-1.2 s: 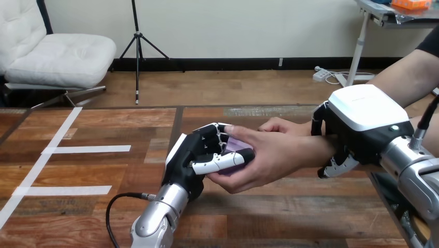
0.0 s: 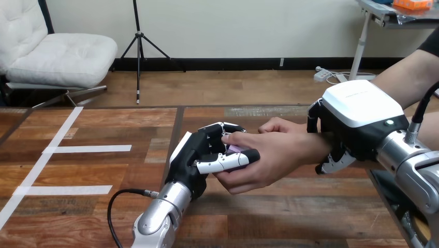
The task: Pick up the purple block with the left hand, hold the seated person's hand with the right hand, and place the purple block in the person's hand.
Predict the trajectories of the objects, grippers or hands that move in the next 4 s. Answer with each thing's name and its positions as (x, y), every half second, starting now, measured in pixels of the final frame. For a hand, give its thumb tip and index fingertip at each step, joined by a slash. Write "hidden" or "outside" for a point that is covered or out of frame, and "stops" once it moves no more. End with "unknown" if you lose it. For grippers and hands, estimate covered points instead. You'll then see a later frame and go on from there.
left robot hand: (257, 155)/(244, 130) (258, 155)/(245, 131) (258, 156)/(245, 131) (259, 156)/(246, 131) (262, 154)/(251, 129) (265, 152)/(256, 121) (258, 147)/(248, 110) (242, 140)/(232, 101) (229, 134)/(218, 94)
right robot hand: (318, 171)/(312, 136) (319, 171)/(311, 136) (319, 172)/(311, 136) (320, 172)/(308, 135) (320, 170)/(303, 126) (320, 168)/(303, 120) (315, 163)/(304, 113) (305, 156)/(304, 102) (296, 149)/(303, 93)
human hand on the left: (223, 139)/(213, 171) (223, 139)/(213, 172) (223, 140)/(213, 172) (224, 140)/(214, 172) (224, 138)/(215, 171) (224, 136)/(217, 170) (224, 136)/(215, 168) (227, 135)/(212, 164) (230, 134)/(211, 162)

